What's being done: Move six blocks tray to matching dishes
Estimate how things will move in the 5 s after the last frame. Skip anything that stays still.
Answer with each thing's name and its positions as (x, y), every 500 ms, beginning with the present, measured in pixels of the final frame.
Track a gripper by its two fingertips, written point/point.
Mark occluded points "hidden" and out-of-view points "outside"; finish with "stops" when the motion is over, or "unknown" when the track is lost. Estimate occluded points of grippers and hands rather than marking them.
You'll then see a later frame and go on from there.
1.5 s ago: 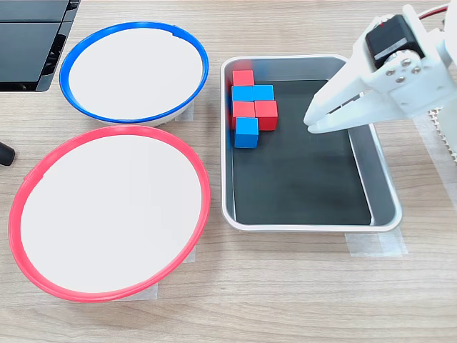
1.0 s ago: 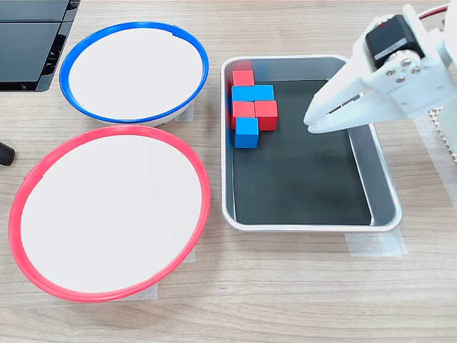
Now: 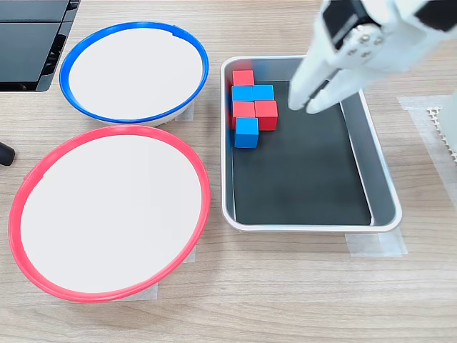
blue cube: (246, 133) (265, 140) (285, 147) (300, 152) (298, 149) (291, 132) (165, 65) (126, 82) stops
red cube: (266, 115) (266, 114) (267, 112) (267, 111) (267, 111) (267, 111) (267, 111) (267, 111) (266, 111) (264, 111) (262, 105)
gripper: (307, 110)/(298, 109) (266, 126)/(237, 129) (268, 122)/(244, 126) (299, 131)/(299, 132) (310, 137)/(299, 162) (314, 142)/(311, 151) (158, 58)/(147, 61) (175, 51)/(173, 52) (310, 98)/(301, 113) (270, 114)/(262, 129) (279, 107)/(276, 115)

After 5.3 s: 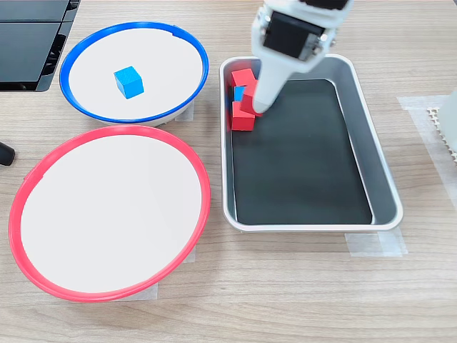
red cube: (255, 99) (141, 184) (91, 214) (88, 210) stops
blue cube: hidden hidden (268, 90) (268, 90) (268, 90) (287, 99) (210, 83) (148, 79) (147, 84) stops
blue cube: (245, 99) hidden (245, 99) (245, 99) (245, 99) (245, 99) (245, 99) (245, 99) (245, 99) (245, 99) (258, 104)
gripper: (265, 96)/(261, 103) (162, 193)/(148, 203) (255, 102)/(254, 102) (273, 59)/(270, 75) (270, 76)/(265, 96) (284, 96)/(283, 104) (155, 41)/(144, 42) (151, 44)/(134, 45) (268, 78)/(265, 79) (255, 86)/(236, 87) (253, 90)/(232, 91)

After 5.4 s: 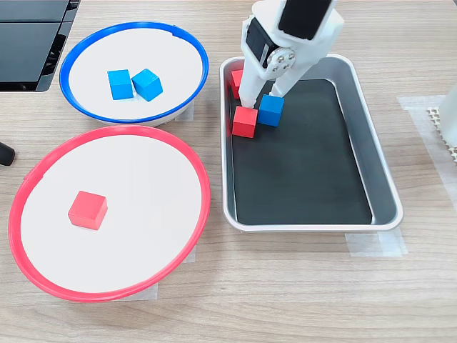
blue cube: (271, 110) (273, 113) (233, 89) (155, 89) (146, 102) stops
red cube: (244, 122) (247, 139) (247, 139) (247, 139) (247, 139) (246, 139) (258, 142) (196, 168) (139, 206) (127, 229) (127, 229)
gripper: (266, 105)/(250, 109) (278, 114)/(265, 122) (243, 94)/(235, 100) (159, 69)/(141, 80) (246, 73)/(245, 76) (249, 130)/(243, 152) (256, 135)/(254, 143) (191, 165)/(183, 173) (165, 175)/(158, 183) (244, 58)/(243, 61) (236, 57)/(238, 78)

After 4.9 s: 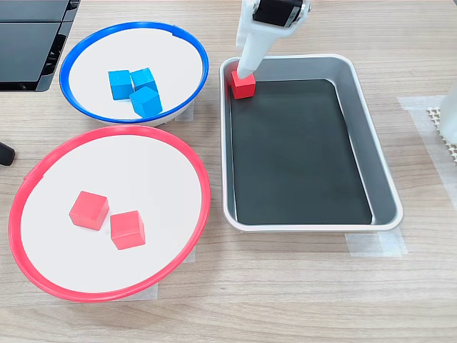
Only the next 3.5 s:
red cube: (243, 84) (243, 84) (249, 98) (273, 145) (158, 178) (134, 197) (126, 206) (126, 206)
gripper: (236, 56)/(238, 75) (235, 70)/(238, 92) (244, 96)/(248, 116) (272, 139)/(273, 149) (156, 181)/(144, 186) (139, 133)/(135, 133) (273, 88)/(273, 88) (305, 107)/(305, 107)

